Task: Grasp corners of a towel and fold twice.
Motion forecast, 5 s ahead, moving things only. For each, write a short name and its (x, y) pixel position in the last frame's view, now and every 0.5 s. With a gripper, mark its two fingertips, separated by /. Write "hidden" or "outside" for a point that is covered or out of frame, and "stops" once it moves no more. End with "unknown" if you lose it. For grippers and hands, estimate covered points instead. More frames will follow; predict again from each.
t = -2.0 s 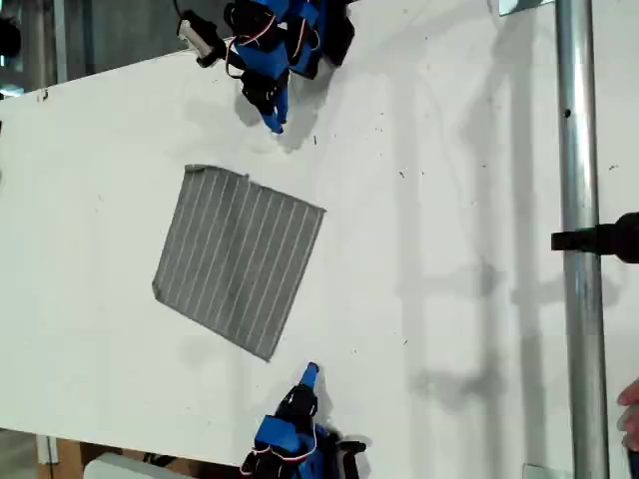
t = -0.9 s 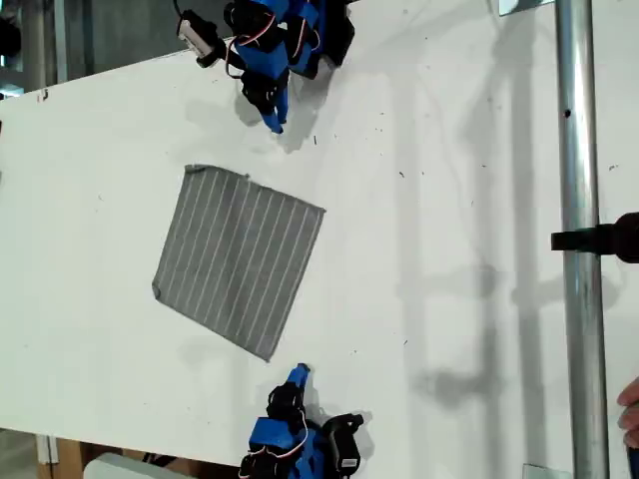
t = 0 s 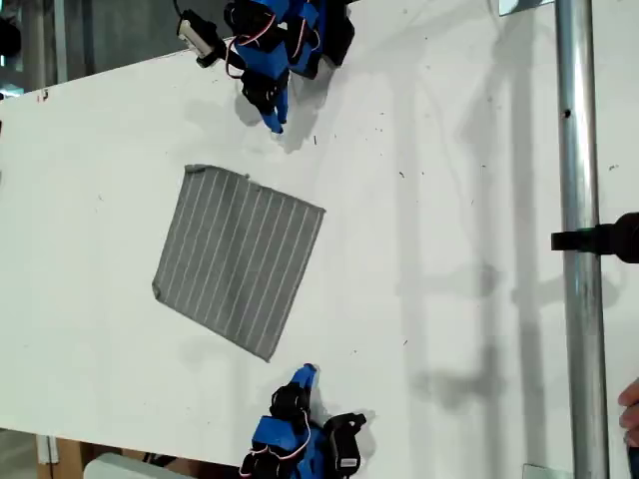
robot's left gripper: (310, 363)/(310, 364) (307, 361)/(307, 361) (303, 361)/(303, 361) (303, 363)/(303, 363) (287, 371)/(287, 371) (275, 385)/(275, 385) (277, 383)/(277, 383) (278, 383)/(278, 383) (275, 374)/(275, 374) (257, 347)/(252, 358) (256, 339)/(246, 360)
robot's right gripper: (285, 115)/(281, 121) (285, 115)/(281, 121) (283, 114)/(279, 120) (278, 122)/(277, 123) (259, 156)/(259, 156) (267, 194)/(273, 201) (286, 199)/(306, 217) (289, 202)/(303, 215) (290, 206)/(290, 206) stops

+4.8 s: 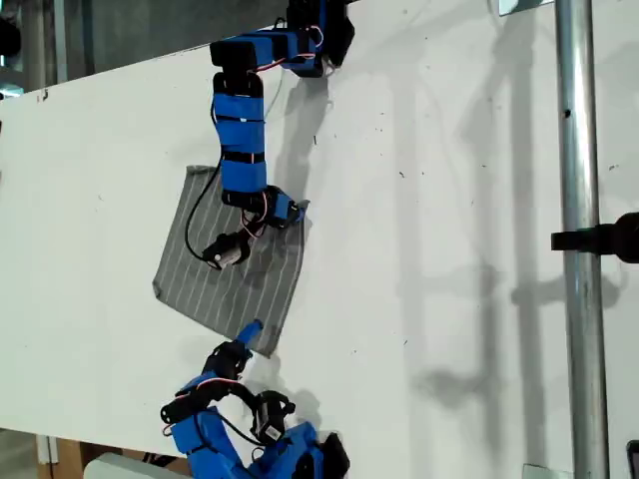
gray striped towel: (233, 257) (234, 257) (234, 256) (251, 256) (304, 257) (298, 254) (271, 249) stops
robot's left gripper: (251, 341)/(241, 361) (265, 339)/(257, 360) (266, 340)/(265, 340) (279, 335)/(279, 336) (342, 344)/(342, 345) (318, 332)/(318, 333) (238, 304)/(238, 304) (250, 304)/(249, 304) (273, 310)/(273, 311) (264, 326)/(259, 339) (260, 356)/(257, 366)
robot's right gripper: (295, 206)/(295, 207) (293, 207)/(293, 208) (292, 207)/(292, 207) (301, 202)/(301, 202) (360, 185)/(361, 185) (323, 177)/(323, 177) (246, 170)/(246, 170) (263, 165)/(263, 165) (285, 169)/(285, 170) (282, 159)/(288, 170) (286, 119)/(291, 147)

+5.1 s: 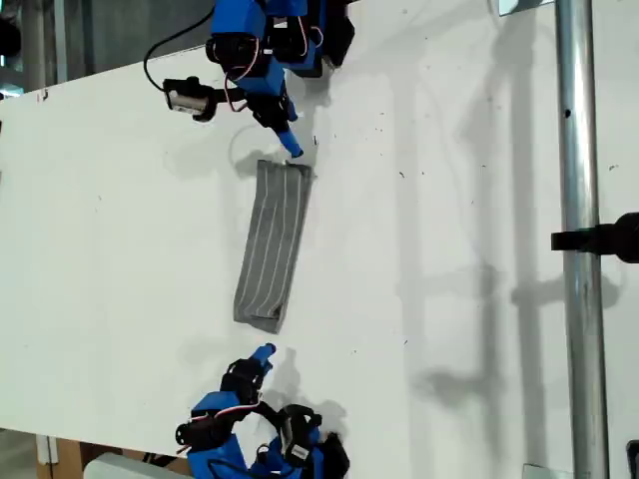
gray striped towel: (273, 245) (273, 245) (273, 245) (272, 246) (273, 246) (281, 227) (290, 209) (294, 217) (295, 236) stops
robot's left gripper: (268, 358)/(265, 368) (319, 364)/(319, 364) stops
robot's right gripper: (291, 117)/(293, 145) (315, 113)/(312, 129) (290, 123)/(284, 150) (292, 142)/(284, 174) (285, 186)/(273, 211) (285, 185)/(285, 186) (292, 138)/(292, 139) (282, 220)/(282, 220) (232, 250)/(229, 262) (276, 170)/(276, 173) (303, 122)/(303, 122)

